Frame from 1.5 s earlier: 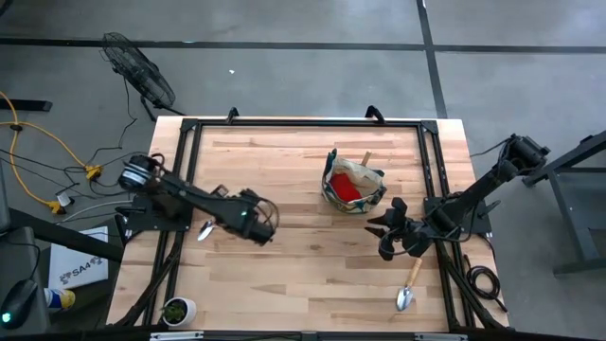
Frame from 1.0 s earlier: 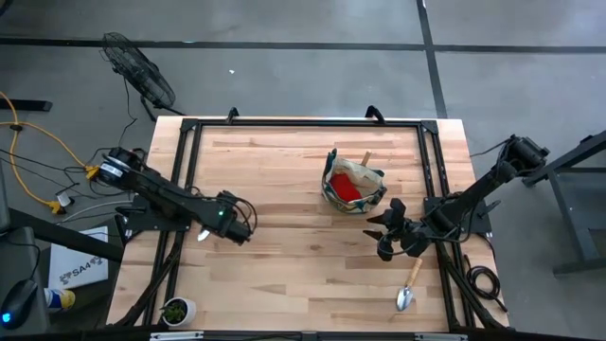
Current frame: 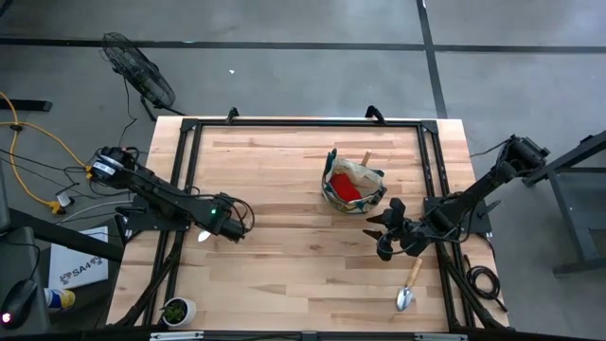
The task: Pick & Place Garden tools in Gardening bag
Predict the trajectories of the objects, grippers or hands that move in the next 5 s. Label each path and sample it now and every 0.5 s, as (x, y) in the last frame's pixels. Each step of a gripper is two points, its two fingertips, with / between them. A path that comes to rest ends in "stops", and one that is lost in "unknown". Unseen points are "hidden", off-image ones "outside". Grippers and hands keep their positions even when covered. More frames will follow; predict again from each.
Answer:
narrow trowel with wooden handle: (216, 219) (240, 216) (263, 214) (283, 212) (297, 212) (311, 208) (317, 205) stops
robot's left gripper: (214, 218)/(217, 221) (231, 214)/(233, 216) (270, 208)/(272, 211) (293, 206)/(294, 209) (307, 202)/(309, 205) (321, 200)/(323, 203) stops
robot's right gripper: (363, 231)/(366, 221) (361, 232)/(363, 223) (361, 232)/(363, 223) (358, 230)/(361, 220) (355, 217)/(358, 207) (347, 215)/(350, 205) (337, 211)/(342, 201) (329, 201)/(334, 191) (326, 197)/(331, 187) (327, 195)/(329, 192) (327, 195)/(329, 192)

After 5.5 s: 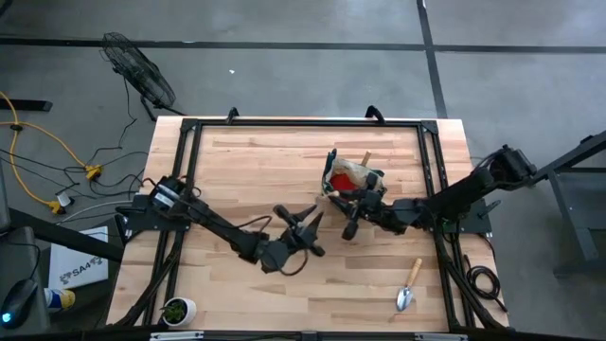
narrow trowel with wooden handle: (323, 203) (330, 207) (331, 209) (331, 211) (332, 211) (332, 208) (332, 205) (333, 203) (333, 201) (334, 195) (335, 188)
robot's left gripper: (316, 205)/(321, 211) (308, 209)/(312, 216) (291, 207)/(293, 215) (280, 196)/(281, 203) stops
robot's right gripper: (329, 195)/(331, 191) (331, 207)/(332, 203) (324, 213)/(325, 209) (316, 216)/(317, 211) (318, 212)/(319, 207) (318, 209)/(319, 205) (320, 208)/(320, 203) (319, 207)/(319, 202) (319, 206)/(320, 202) (321, 202)/(321, 197) (320, 194)/(321, 190)

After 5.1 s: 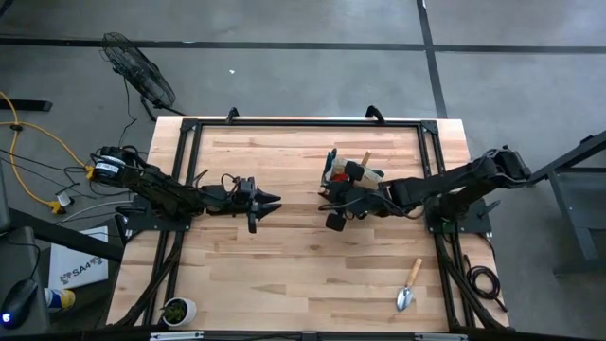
floral gardening bag: (353, 184) (353, 184) (355, 182) (356, 181) (356, 181) (358, 179) (362, 177) (364, 177) (368, 178) (372, 179) (374, 179)
robot's right gripper: (320, 193)/(321, 189) (319, 189)/(320, 185) (320, 189)/(321, 185) (321, 188)/(322, 185) (322, 184)/(323, 181) (325, 179)/(327, 176) (333, 178)/(334, 175) (336, 182)/(337, 179) (340, 186)/(341, 182) (342, 187)/(343, 182) (350, 182)/(352, 175)

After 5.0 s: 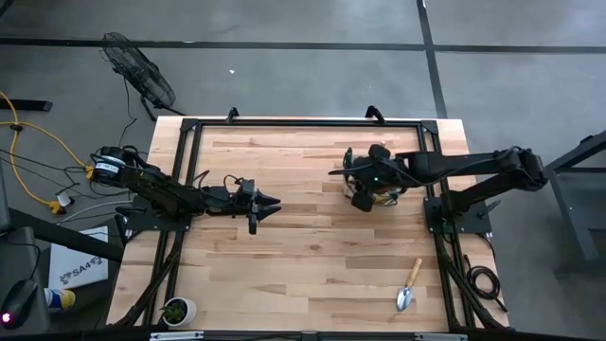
robot's right gripper: (350, 182)/(352, 175) (360, 180)/(362, 175) (347, 181)/(347, 181) (349, 183)/(349, 182) (362, 181)/(363, 181) (393, 216)/(393, 215) (418, 253)/(418, 253) (428, 269)/(426, 264) (428, 267)/(422, 253) (423, 268)/(415, 255) (421, 267)/(415, 259)

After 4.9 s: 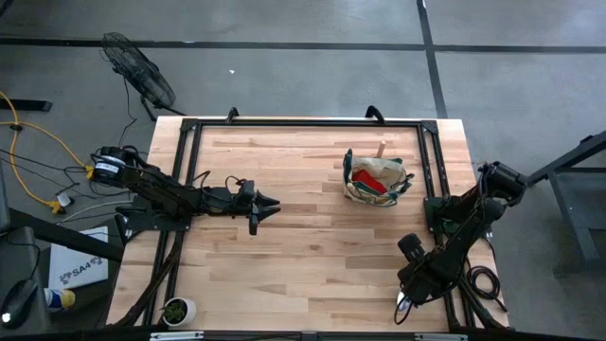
wide trowel with wooden handle: (409, 286) (401, 277) (390, 283) (390, 284) (392, 286) (384, 278) (357, 255) (346, 236) (332, 226) stops
robot's left gripper: (280, 203)/(280, 209) (280, 203)/(280, 209) (280, 203)/(281, 209) (280, 203)/(280, 209) (280, 203)/(280, 209) (280, 203)/(280, 209) (294, 211)/(293, 218) (307, 227)/(305, 236) (324, 224)/(323, 231) (338, 224)/(334, 234) (339, 220)/(334, 229)
robot's right gripper: (422, 268)/(415, 258) (419, 265)/(417, 263) (409, 277)/(409, 277) (408, 280)/(407, 277) (409, 282)/(406, 272) (406, 278)/(405, 275) (372, 262)/(372, 258) (360, 254)/(361, 251) (347, 244)/(348, 242) stops

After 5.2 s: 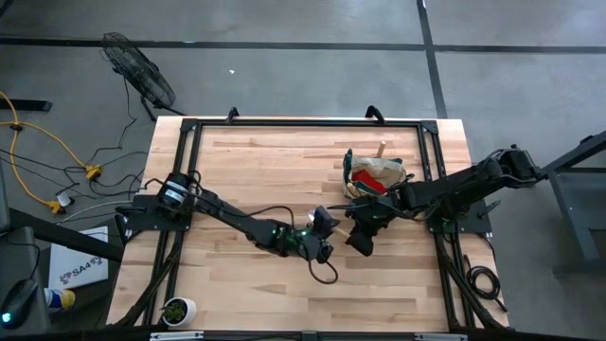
wide trowel with wooden handle: (331, 226) (326, 225) (321, 224) (315, 223) (316, 227) (323, 232) (330, 234) (331, 234) (331, 236) stops
robot's left gripper: (339, 222)/(336, 228) (337, 222)/(336, 224) (333, 221)/(333, 223) (318, 216)/(317, 218) (313, 218)/(313, 221) (331, 229)/(331, 232) (345, 233)/(345, 237) (348, 235)/(347, 239) stops
robot's right gripper: (347, 243)/(347, 240) (347, 243)/(348, 240) (351, 253)/(352, 246) (363, 252)/(364, 244) (363, 247)/(363, 238) (356, 245)/(356, 234) (357, 246)/(357, 233) (347, 244)/(347, 231) (345, 248)/(344, 235) (341, 247)/(339, 239) (338, 251)/(336, 243)

